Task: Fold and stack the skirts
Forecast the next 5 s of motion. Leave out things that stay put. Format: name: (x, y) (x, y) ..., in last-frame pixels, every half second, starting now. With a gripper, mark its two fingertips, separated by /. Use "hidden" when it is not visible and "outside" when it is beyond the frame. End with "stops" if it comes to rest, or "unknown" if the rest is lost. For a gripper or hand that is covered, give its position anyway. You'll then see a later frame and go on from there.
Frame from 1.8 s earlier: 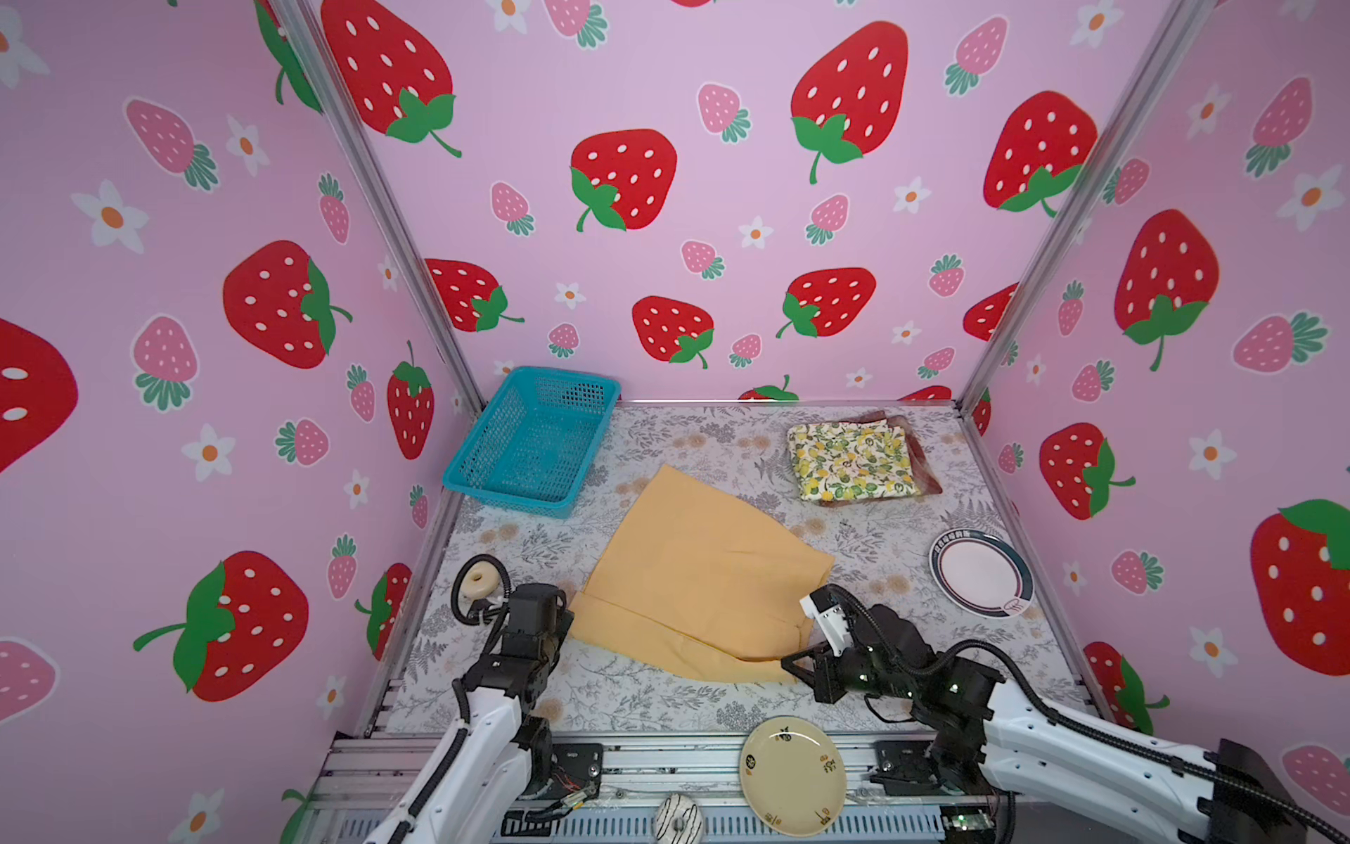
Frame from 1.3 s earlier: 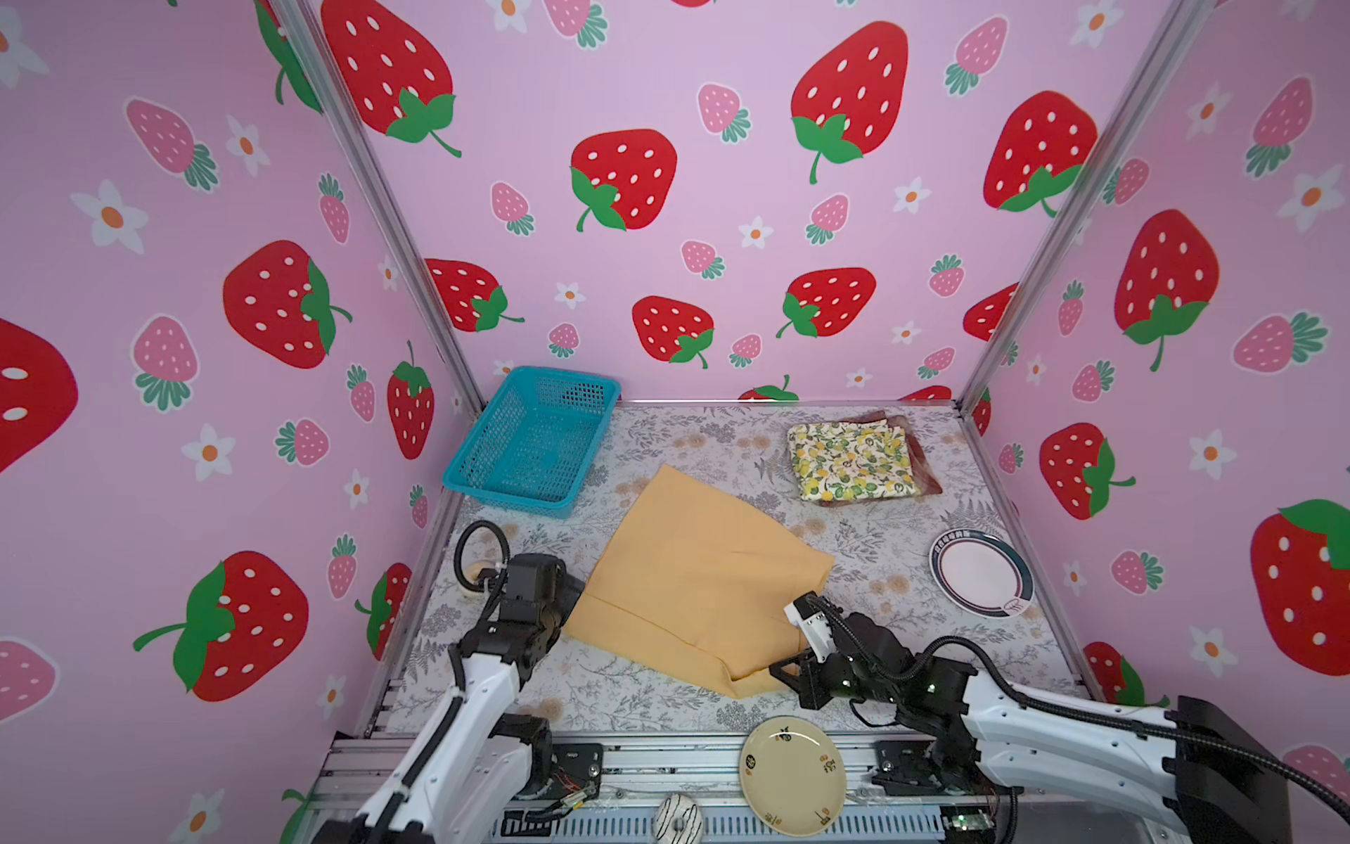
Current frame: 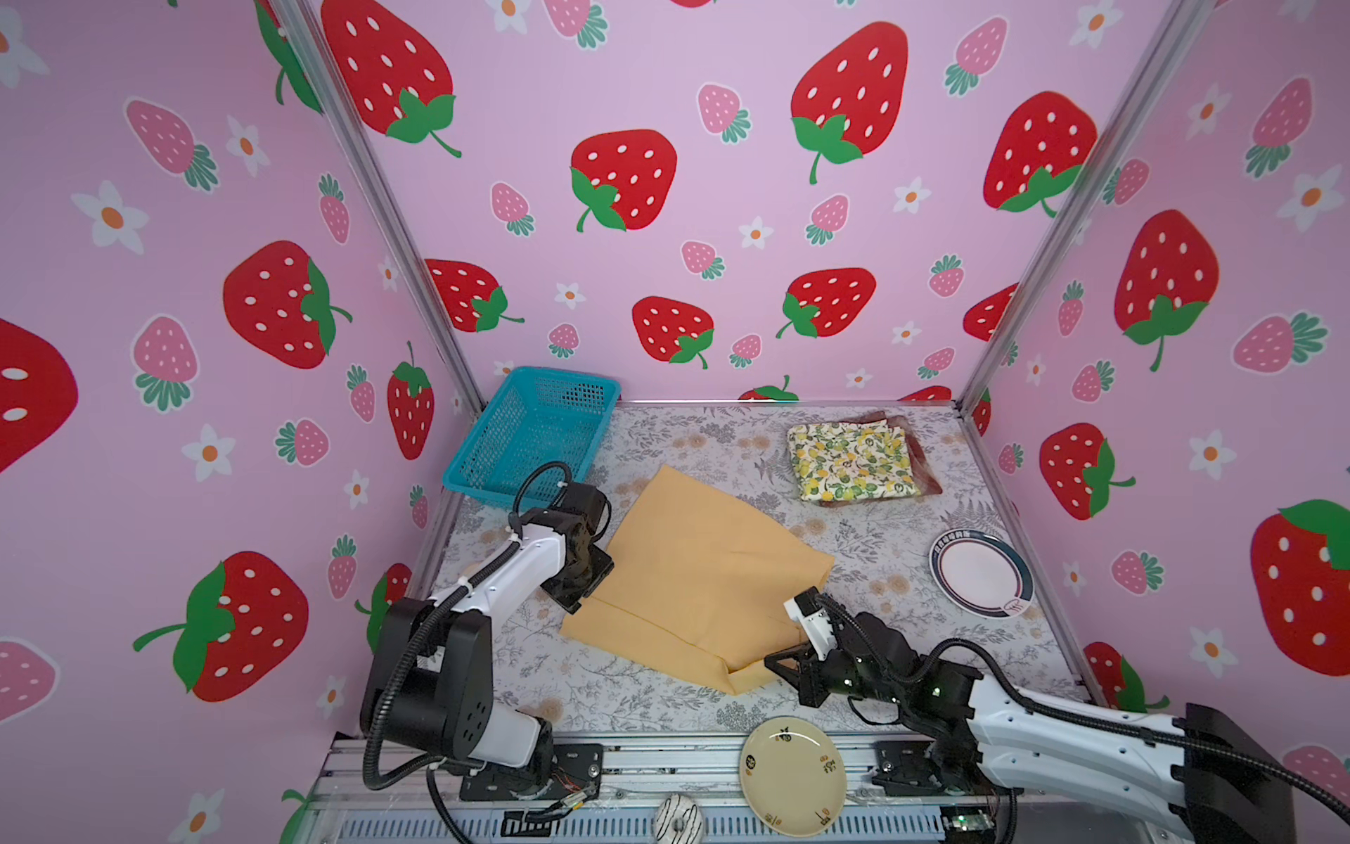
orange skirt: (694, 582) (696, 582) (699, 581) (696, 575) (684, 561) (694, 544) (719, 525) (745, 506) (744, 555) stops
robot's left gripper: (579, 598)/(599, 574) (581, 613)/(599, 592) (589, 601)/(593, 597) (593, 579)/(593, 578) (586, 532)/(587, 531) (608, 501)/(609, 501) (679, 415)/(680, 414) (668, 467)/(668, 467) (659, 555)/(659, 555) (647, 556)/(656, 547) (648, 562)/(655, 556)
robot's right gripper: (765, 665)/(765, 665) (768, 668)/(769, 668) (770, 668)/(770, 668) (767, 663)/(767, 662) (764, 626)/(764, 626) (784, 594)/(784, 594) (834, 522)/(835, 522) (813, 550)/(813, 550) (785, 624)/(785, 624) stops

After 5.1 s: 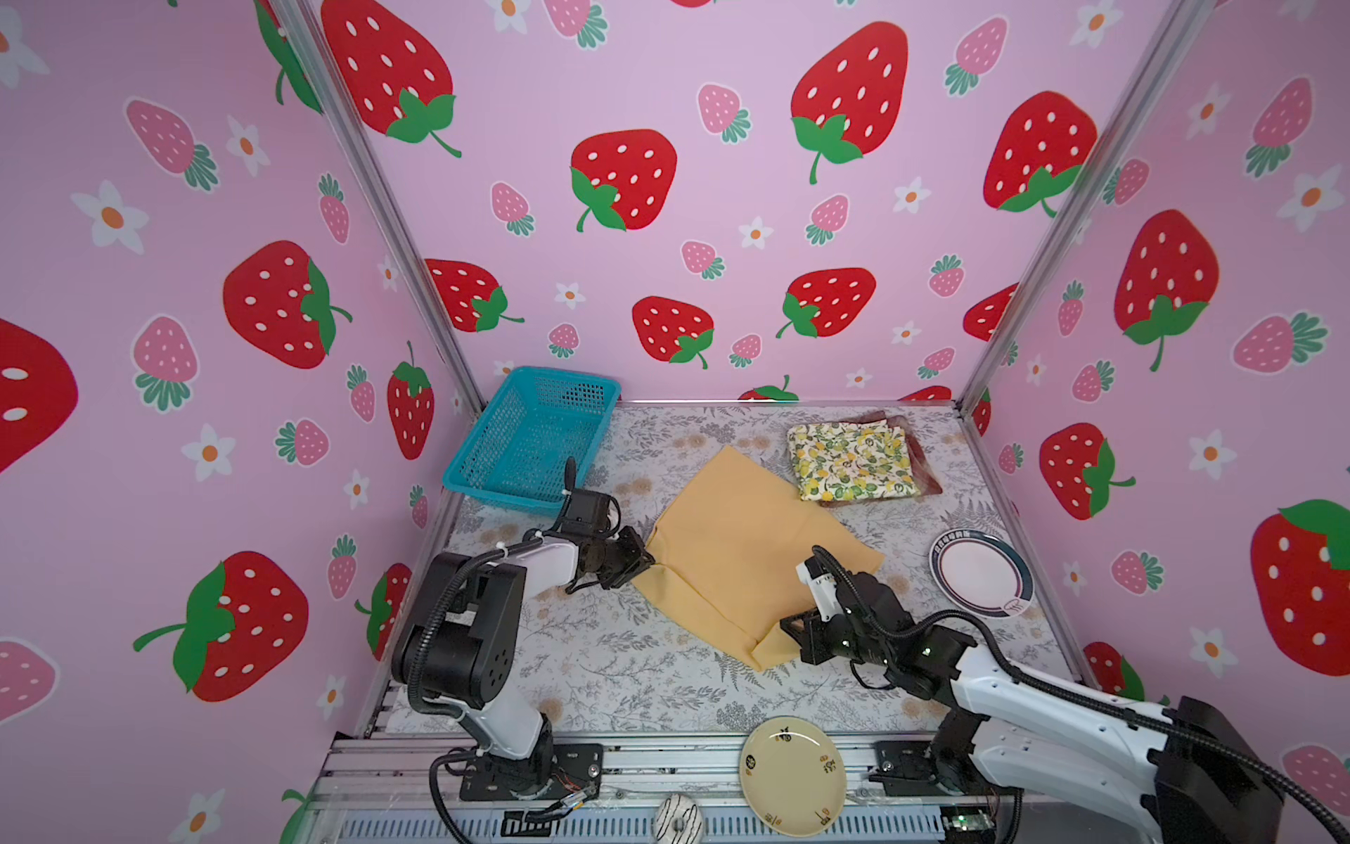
orange skirt: (749, 555) (740, 556) (731, 556) (721, 557) (732, 546) (743, 536) (750, 534) stops
robot's left gripper: (650, 559)/(653, 556) (649, 554)/(650, 553) (626, 553)/(627, 553) (600, 580)/(600, 579) (615, 489)/(616, 488) (660, 462)/(661, 461) (689, 447)/(689, 447) (707, 445)/(708, 445) (713, 450)/(713, 450) stops
robot's right gripper: (780, 626)/(780, 626) (779, 626)/(780, 626) (779, 624)/(779, 624) (789, 616)/(789, 616) (807, 595)/(807, 595) (836, 578)/(836, 578) (857, 565)/(857, 565) (869, 557)/(869, 557) (867, 559)/(868, 559) (867, 550)/(867, 550) (860, 536)/(877, 543)

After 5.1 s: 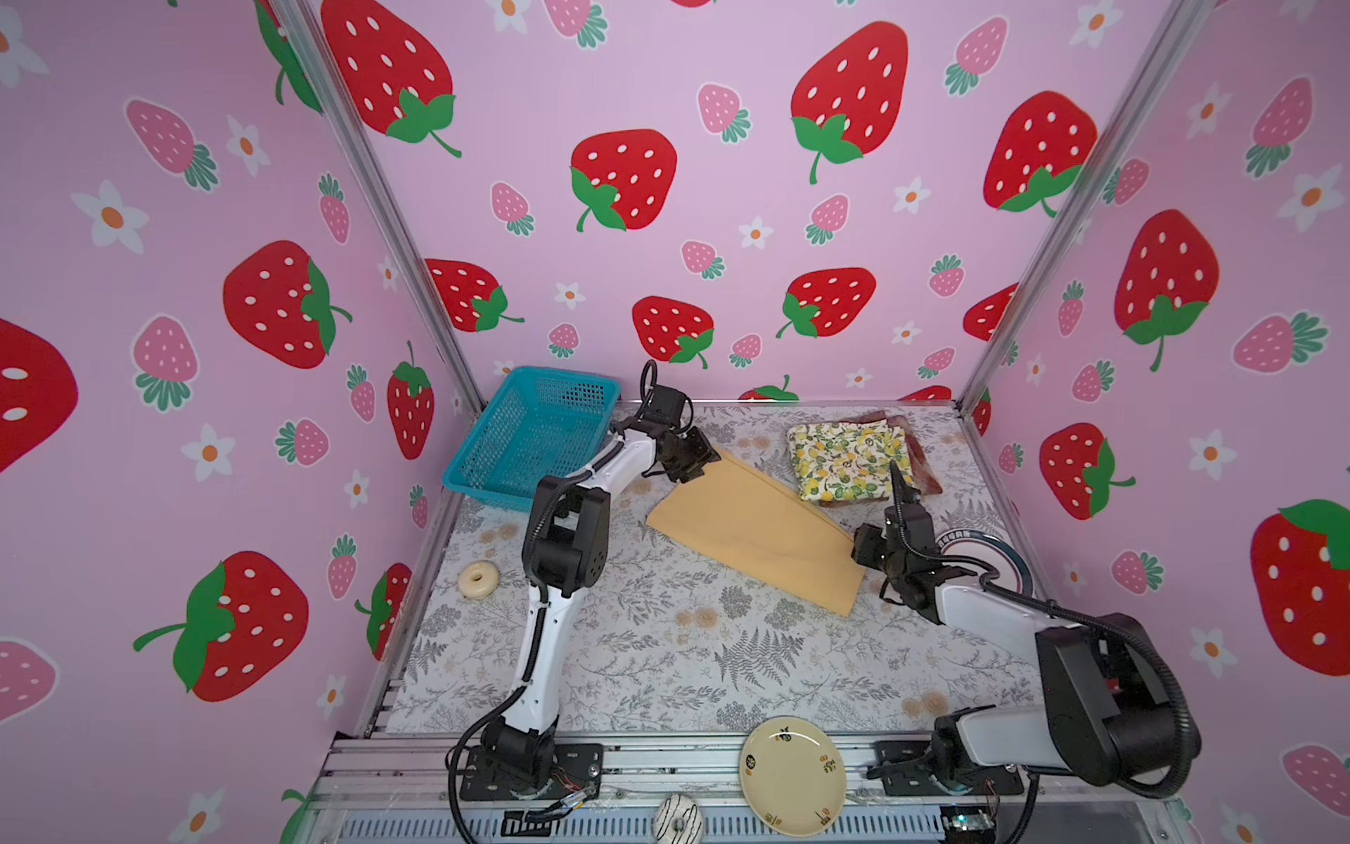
orange skirt: (759, 530) (757, 530) (748, 537) (739, 545) (730, 559) (731, 564) stops
robot's left gripper: (707, 466)/(720, 454) (691, 501)/(710, 485) (681, 514)/(700, 498) (673, 526)/(688, 509) (658, 579)/(674, 561) (686, 549)/(707, 535) (682, 565)/(703, 550) (668, 573)/(686, 555) stops
robot's right gripper: (858, 528)/(881, 538) (808, 538)/(850, 544) (788, 582)/(829, 588) (783, 574)/(825, 580) (788, 593)/(830, 595) (779, 602)/(819, 603) (795, 610)/(836, 614) (812, 566)/(858, 573) (821, 582)/(854, 589) (823, 581)/(837, 584) (832, 575)/(833, 575)

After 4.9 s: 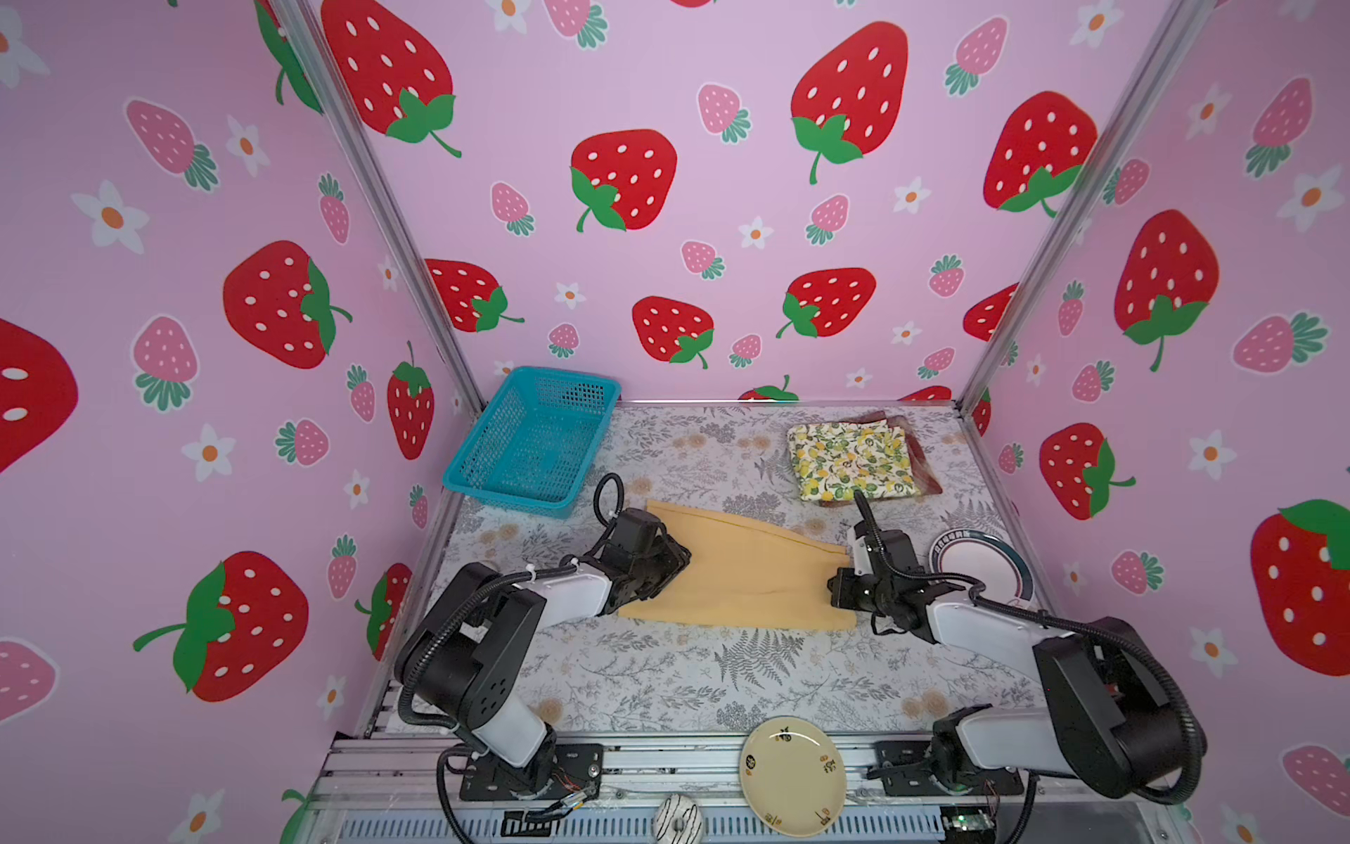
orange skirt: (736, 570) (757, 557) (762, 555) (767, 554) (770, 559) (774, 557) (774, 553) (770, 549) (753, 546) stops
robot's left gripper: (671, 568)/(688, 551) (710, 560)/(732, 548) (773, 578)/(796, 570) (801, 594)/(824, 587) (824, 585)/(846, 577) (750, 544)/(772, 536) (704, 562)/(727, 555) stops
robot's right gripper: (830, 581)/(831, 581) (844, 543)/(846, 544) (850, 537)/(851, 537) (848, 530)/(850, 530) (852, 522)/(854, 522) (853, 518)/(855, 518) (850, 515)/(851, 515) (815, 513)/(817, 513) (766, 511)/(768, 512) (746, 520)/(747, 521) (735, 535)/(738, 537)

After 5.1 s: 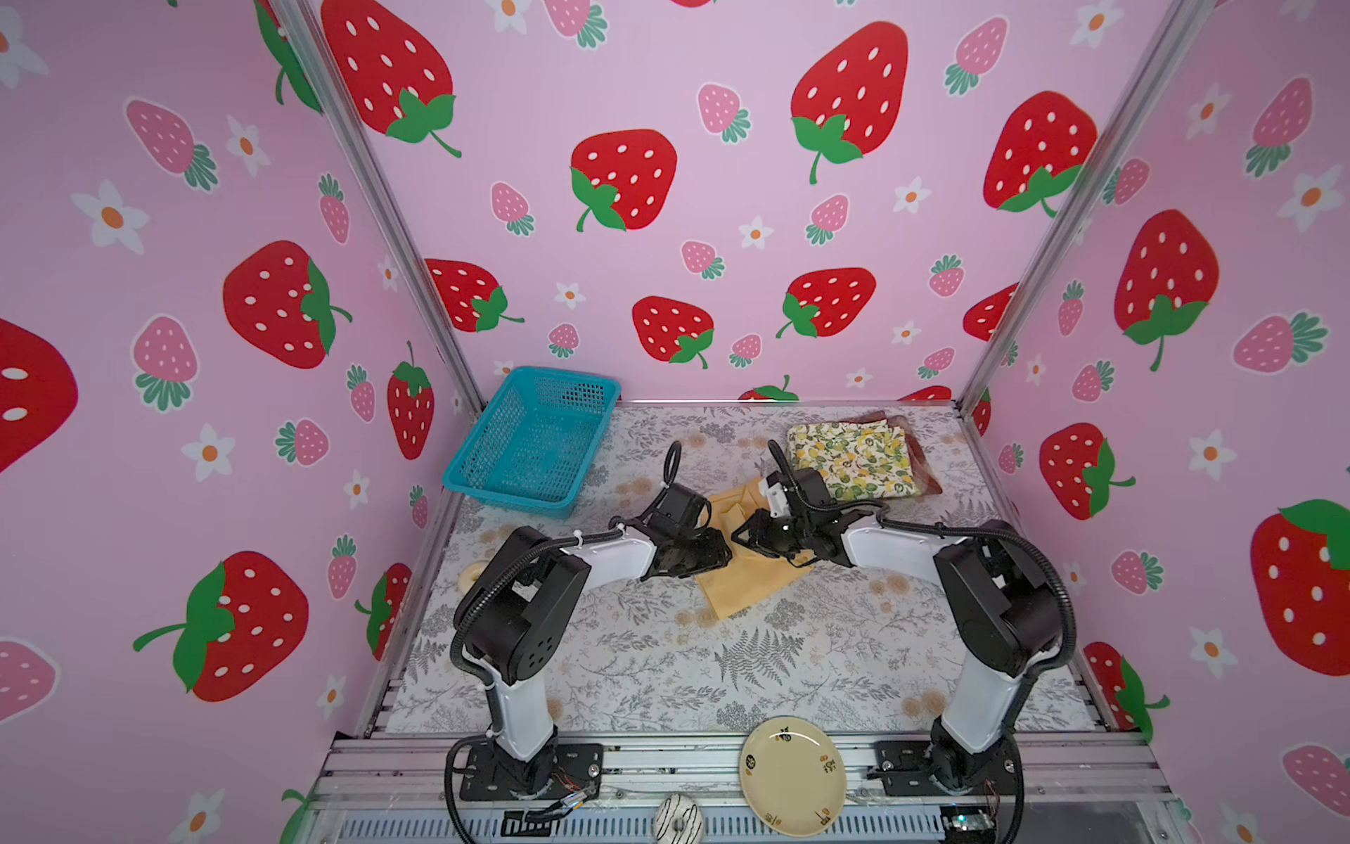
orange skirt: (749, 549) (744, 543) (736, 539) (734, 543) (734, 542) (736, 541) (740, 546) (723, 570) (715, 595) stops
robot's left gripper: (709, 558)/(731, 553) (701, 564)/(724, 558) (685, 571)/(707, 564) (677, 572)/(699, 565) (675, 570)/(698, 563) (676, 565)/(697, 557) (684, 547)/(703, 538) (689, 528)/(708, 518) (676, 523)/(694, 513) (671, 544)/(688, 530) (678, 573)/(694, 559)
robot's right gripper: (731, 535)/(738, 539) (720, 530)/(732, 540) (703, 526)/(717, 540) (670, 484)/(689, 505) (722, 469)/(752, 485) (722, 515)/(751, 530) (713, 548)/(741, 560) (667, 584)/(696, 588) (666, 563)/(695, 559) (727, 562)/(755, 557) (735, 600)/(762, 596)

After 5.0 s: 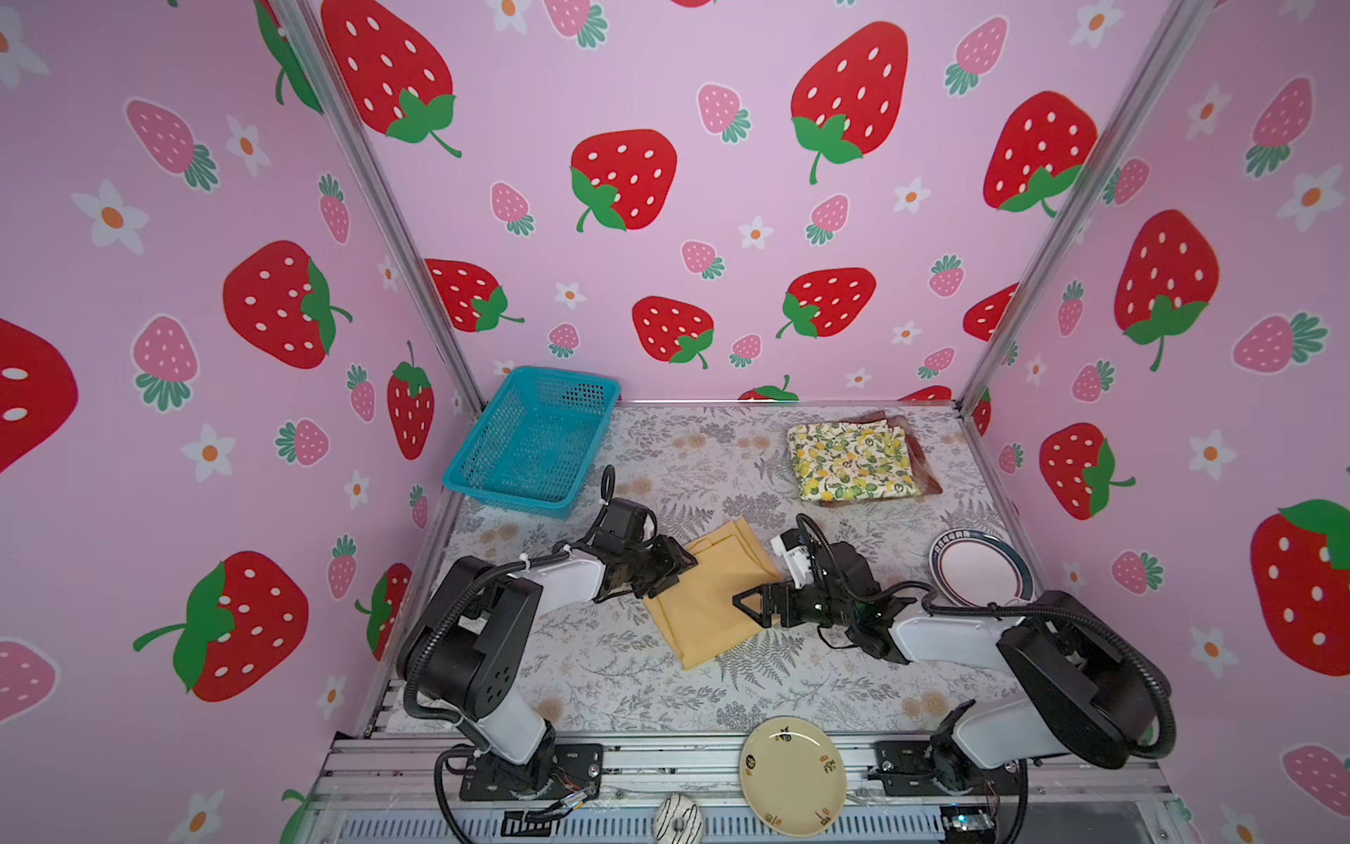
orange skirt: (715, 593) (715, 579) (715, 571) (715, 566) (715, 565) (715, 565) (715, 565) (717, 530) (772, 466) (821, 438) (845, 450)
robot's left gripper: (678, 573)/(694, 559) (689, 534)/(705, 522) (694, 519)/(710, 508) (678, 577)/(695, 564) (676, 589)/(692, 577) (676, 588)/(692, 577) (677, 588)/(692, 576) (654, 568)/(670, 556) stops
robot's right gripper: (735, 600)/(762, 596) (724, 620)/(752, 615) (706, 579)/(737, 573) (747, 550)/(786, 547) (750, 566)/(791, 565) (743, 562)/(774, 563) (753, 564)/(755, 564) (747, 508)/(749, 508) (787, 436)/(789, 435) (834, 394)/(836, 394) (882, 430)/(884, 430)

